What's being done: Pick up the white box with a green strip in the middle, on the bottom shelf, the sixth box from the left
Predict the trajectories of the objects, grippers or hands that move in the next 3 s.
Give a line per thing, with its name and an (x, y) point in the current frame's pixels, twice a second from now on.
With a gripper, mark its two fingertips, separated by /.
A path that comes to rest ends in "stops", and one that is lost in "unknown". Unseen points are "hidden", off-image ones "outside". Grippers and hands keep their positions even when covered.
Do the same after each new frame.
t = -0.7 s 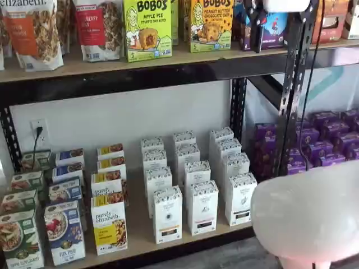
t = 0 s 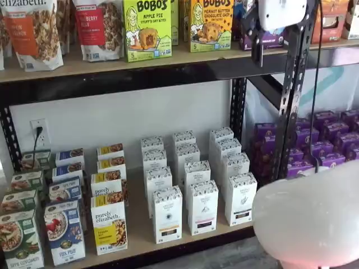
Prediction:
gripper: (258, 62)/(291, 52) (245, 88)/(276, 79) (237, 119)/(265, 111) (227, 151)/(253, 142) (227, 166)/(250, 158) (229, 182)/(250, 174) (233, 189)/(252, 182)

